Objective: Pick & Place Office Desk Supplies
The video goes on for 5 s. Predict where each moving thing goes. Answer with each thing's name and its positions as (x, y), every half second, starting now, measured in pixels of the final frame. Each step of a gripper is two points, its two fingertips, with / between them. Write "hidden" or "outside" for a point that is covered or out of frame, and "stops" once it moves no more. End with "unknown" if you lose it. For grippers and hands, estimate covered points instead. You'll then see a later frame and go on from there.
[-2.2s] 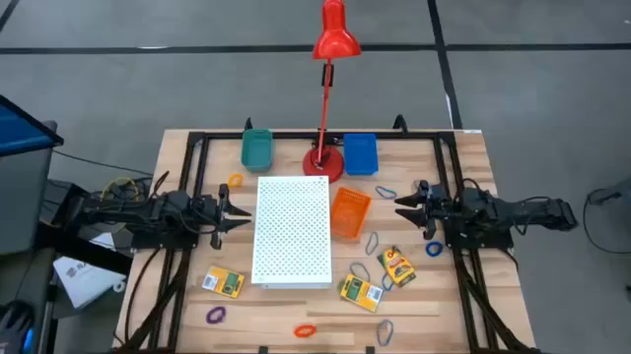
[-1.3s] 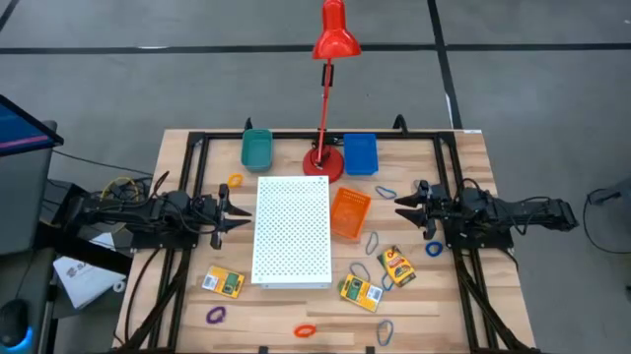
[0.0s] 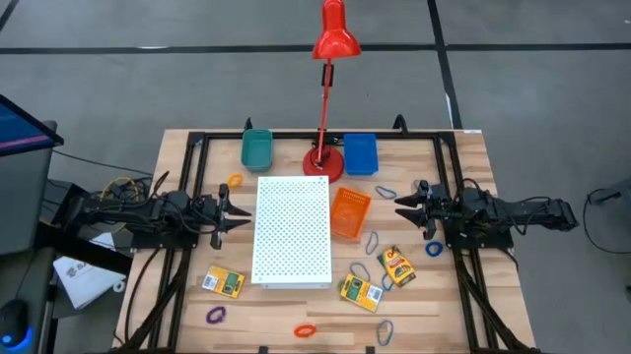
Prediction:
robot's left gripper: (251, 216)/(251, 221) (247, 209)/(246, 214) (225, 209)/(222, 214) (215, 208)/(212, 219) (233, 206)/(227, 225) (224, 209)/(216, 229) (227, 210)/(219, 230) stops
robot's right gripper: (395, 209)/(395, 201) (399, 196)/(399, 188) (414, 226)/(406, 218) (402, 236)/(397, 226) (368, 245)/(365, 237) (360, 274)/(356, 265) (354, 287)/(349, 280) (350, 292)/(346, 285) (350, 293)/(346, 286) (351, 287)/(348, 279) (353, 280)/(352, 271)

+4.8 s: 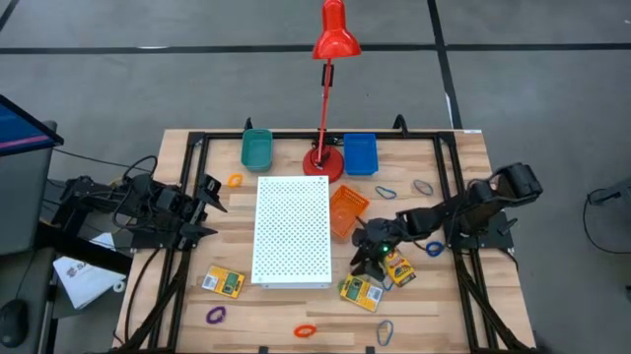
yellow crayon box: (362, 293) (362, 293) (362, 295) (364, 294) (360, 278) (347, 241) (323, 231) (310, 224) (302, 216) (298, 206) (268, 169)
robot's left gripper: (229, 213)/(220, 232) (228, 213)/(220, 232) (229, 213)/(220, 232) (230, 213)/(221, 232) (243, 214)/(236, 232) (284, 206)/(282, 225) (296, 205)/(295, 224) (297, 208)/(294, 227) (296, 211)/(295, 220) (295, 216)/(295, 217) (258, 167)/(259, 168)
robot's right gripper: (352, 275)/(352, 266) (350, 284)/(349, 275) (348, 287)/(348, 281) (350, 290)/(350, 290) (361, 268)/(361, 268) (357, 232)/(357, 232) (326, 226)/(326, 226) (309, 218)/(309, 218) (309, 216)/(309, 216) (309, 220)/(309, 218) (328, 225)/(329, 210)

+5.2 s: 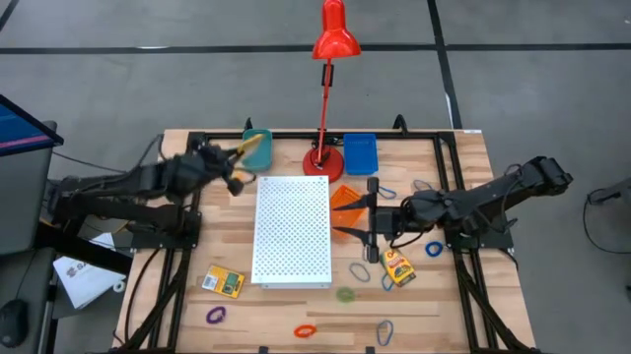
yellow crayon box: (248, 147) (244, 131) (245, 133) (248, 143) (253, 148) (258, 151) stops
robot's left gripper: (243, 149)/(244, 151) (245, 125)/(246, 125) (244, 133)/(245, 134) (242, 142)/(243, 142) (241, 138)/(245, 138) (246, 143)/(250, 144) (231, 205)/(234, 210) (227, 254)/(227, 259) (230, 266)/(230, 272) (213, 272)/(213, 279) (222, 308)/(219, 317)
robot's right gripper: (333, 228)/(333, 211) (333, 226)/(333, 211) (333, 227)/(334, 212) (334, 231)/(334, 216) (334, 232)/(334, 217) (334, 232)/(334, 217) (334, 232)/(334, 217) (338, 244)/(337, 228) (341, 253)/(339, 238) stops

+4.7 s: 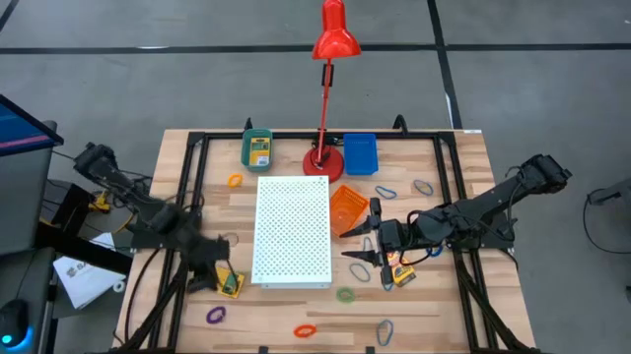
yellow crayon box: (224, 281) (224, 281) (224, 281) (224, 281) (224, 281) (224, 281) (224, 281) (223, 280) (222, 277) (222, 273) (227, 264)
robot's left gripper: (216, 285)/(215, 292) (221, 326)/(219, 335) (235, 321)/(234, 330) (215, 316)/(216, 326) (224, 305)/(226, 317) (232, 292)/(235, 302) (231, 288)/(233, 298) (230, 288)/(231, 293) (234, 286)/(234, 288) (232, 283)/(232, 283) (227, 264)/(227, 264)
robot's right gripper: (341, 253)/(339, 237) (343, 257)/(341, 241) (346, 260)/(343, 243) (353, 272)/(349, 255) (359, 277)/(357, 259) stops

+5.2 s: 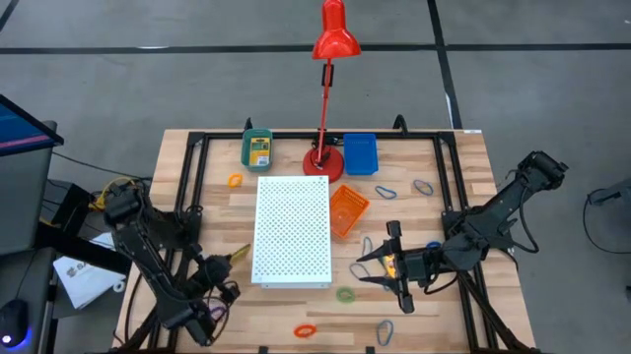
yellow crayon box: (236, 256) (242, 230) (242, 206) (233, 173) (233, 155) (243, 152) (253, 148) (254, 148) (255, 148) (260, 151) (261, 152)
robot's left gripper: (229, 254)/(229, 254) (237, 229)/(237, 229) (237, 206)/(237, 206) (226, 169)/(226, 169) (228, 139)/(228, 139) (238, 122)/(238, 122) (245, 133)/(245, 133) (243, 137)/(244, 137) (240, 134)/(248, 137) (246, 137)/(255, 142) (263, 181)/(263, 190)
robot's right gripper: (359, 280)/(357, 263) (359, 280)/(357, 263) (359, 280)/(357, 264) (360, 281)/(357, 264) (360, 280)/(358, 263) (360, 280)/(358, 263) (357, 274)/(355, 257) (353, 265)/(351, 248) (351, 260)/(350, 244) (346, 250)/(347, 233) (344, 235)/(347, 220)

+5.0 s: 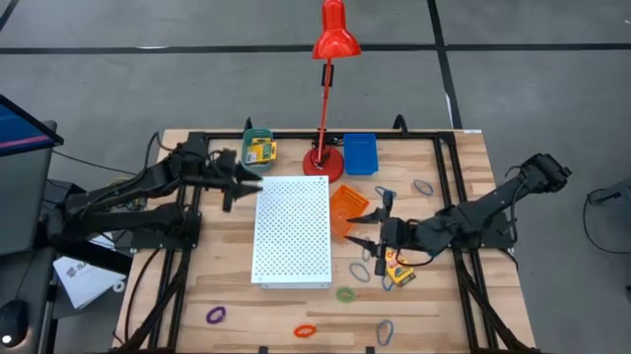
robot's left gripper: (263, 181)/(263, 190) (262, 244)/(253, 256) (268, 274)/(261, 287) (278, 254)/(275, 268) (283, 242)/(282, 255) (285, 237)/(284, 250) (284, 237)/(284, 249) (284, 237)/(284, 249) (284, 237)/(284, 250) (284, 237)/(284, 250) (282, 223)/(283, 235)
robot's right gripper: (344, 235)/(347, 220) (355, 251)/(359, 239) (365, 301)/(366, 288) (378, 299)/(384, 289) (397, 301)/(404, 292) (393, 295)/(401, 284) (392, 284)/(398, 272) (401, 276)/(408, 266) (402, 270)/(404, 266) (407, 268)/(407, 268) (392, 273)/(392, 273)

